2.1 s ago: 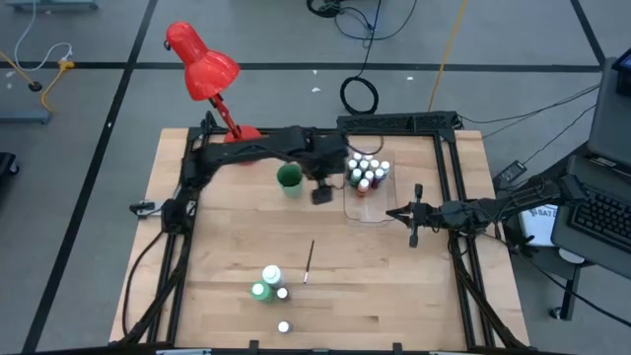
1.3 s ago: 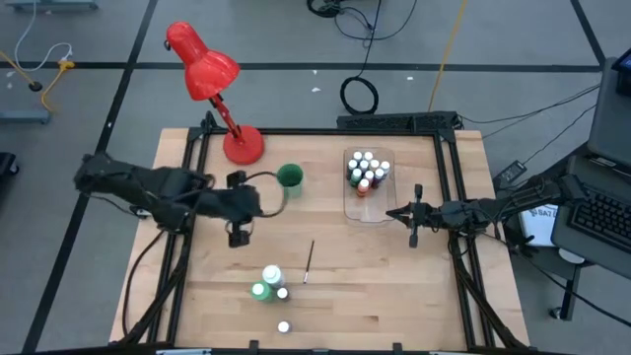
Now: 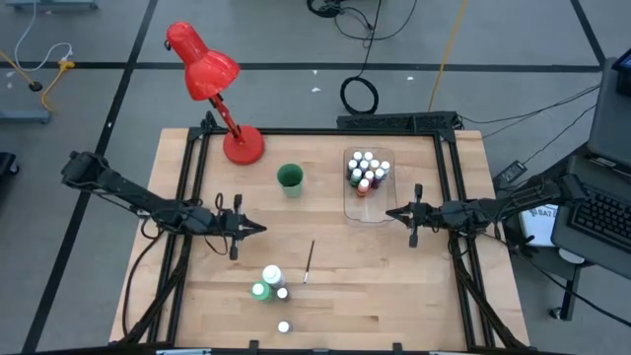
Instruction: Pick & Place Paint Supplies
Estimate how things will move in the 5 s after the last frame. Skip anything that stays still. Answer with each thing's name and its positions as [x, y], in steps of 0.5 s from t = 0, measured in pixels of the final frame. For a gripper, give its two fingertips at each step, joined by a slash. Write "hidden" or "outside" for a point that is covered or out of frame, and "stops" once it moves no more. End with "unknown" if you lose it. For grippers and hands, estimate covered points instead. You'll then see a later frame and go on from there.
robot's left gripper: [267, 229]/[267, 229] [267, 224]/[267, 224] [267, 223]/[268, 224] [268, 221]/[268, 223] [268, 218]/[268, 220] stops
robot's right gripper: [388, 213]/[388, 213] [388, 213]/[388, 212] [387, 210]/[388, 210] [388, 207]/[388, 207] [369, 234]/[368, 228] [320, 315]/[313, 295] [289, 338]/[280, 316] [288, 342]/[279, 321] [287, 337]/[279, 317] [286, 335]/[278, 315] [286, 334]/[281, 322]

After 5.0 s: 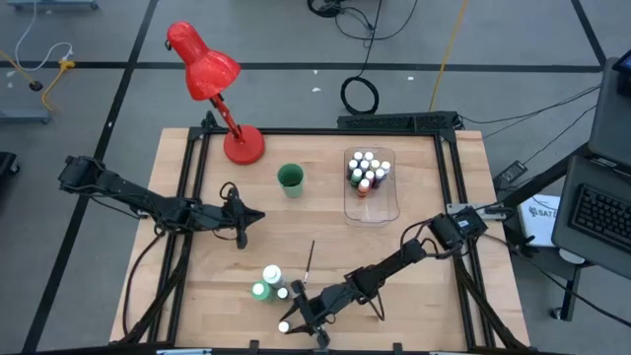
small dark paint bottle with white cap: [285, 327] [286, 326] [306, 309] [358, 218] [374, 201] [378, 192] [378, 193] [378, 192] [376, 198] [378, 193] [379, 191]
robot's right gripper: [286, 334]/[281, 322] [284, 329]/[281, 322] [305, 315]/[302, 306] [356, 218]/[358, 210] [377, 192]/[380, 186] [377, 187]/[380, 182] [375, 187]/[378, 182] [378, 186]/[381, 180] [373, 192]/[375, 186] [376, 186]/[378, 180] [377, 182]/[381, 174]

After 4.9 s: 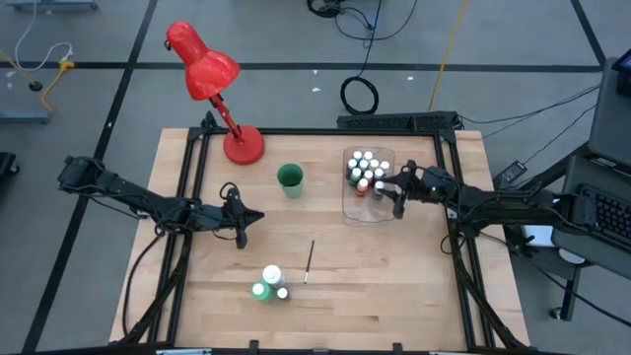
robot's left gripper: [265, 215]/[265, 216] [265, 215]/[265, 216] [264, 217]/[264, 218] [265, 223]/[265, 225] [267, 225]/[267, 226] [271, 239]/[271, 240] [284, 270]/[283, 271] [295, 297]/[290, 308] [294, 286]/[284, 309] [291, 283]/[283, 302] [288, 284]/[280, 303]
robot's right gripper: [377, 184]/[380, 176] [377, 174]/[381, 165] [391, 241]/[390, 235] [379, 289]/[379, 289] [369, 289]/[369, 288] [373, 261]/[373, 261] stops

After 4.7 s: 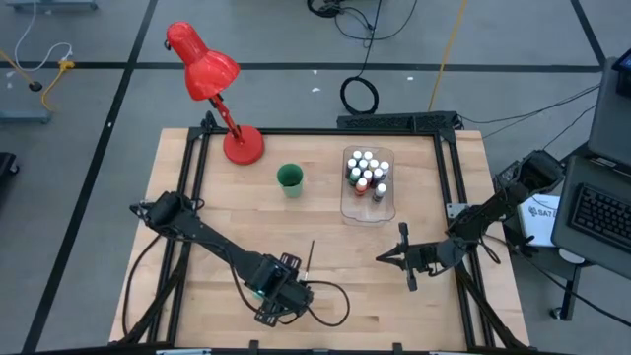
robot's left gripper: [289, 284]/[280, 303] [285, 285]/[278, 301] [285, 288]/[281, 296] [292, 285]/[289, 291] [341, 205]/[340, 213] [354, 177]/[354, 183] [352, 183]/[353, 189] [350, 183]/[351, 189] [350, 184]/[350, 191] [352, 185]/[352, 194] [354, 182]/[355, 195]

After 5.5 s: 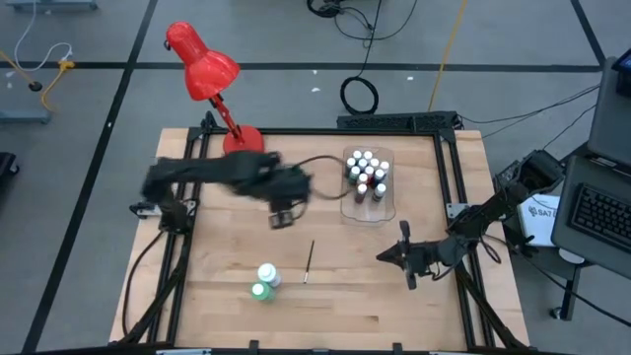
robot's left gripper: [287, 186]/[289, 197] [233, 183]/[233, 184] [232, 184]/[233, 185] [261, 219]/[261, 220] [265, 230]/[265, 231] [260, 245]/[260, 245] [260, 247]/[260, 248] [260, 251]/[259, 253] [259, 256]/[258, 259] stops
robot's right gripper: [376, 258]/[376, 258] [374, 252]/[374, 251] [374, 251]/[374, 251] [374, 251]/[374, 251] [374, 251]/[374, 251] [373, 251]/[373, 251] [351, 253]/[351, 253] [305, 275]/[305, 275] [295, 275]/[295, 275] [310, 284]/[310, 284] [328, 288]/[328, 288]

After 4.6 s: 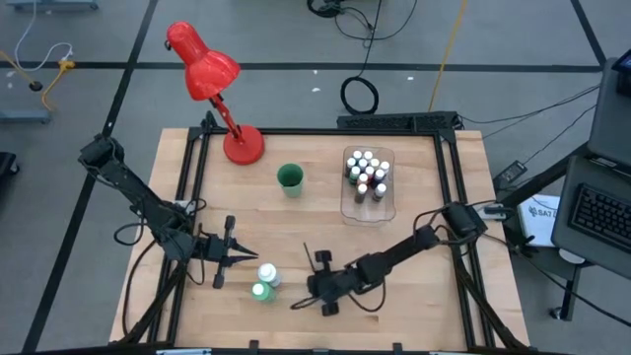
robot's right gripper: [315, 286]/[315, 286] [329, 286]/[329, 286] [314, 293]/[314, 293] [314, 282]/[314, 282] [322, 277]/[322, 277] [326, 275]/[326, 275] [329, 269]/[329, 260] [328, 271]/[326, 258] [329, 268]/[328, 256] [326, 265]/[326, 260] [327, 260]/[327, 260]

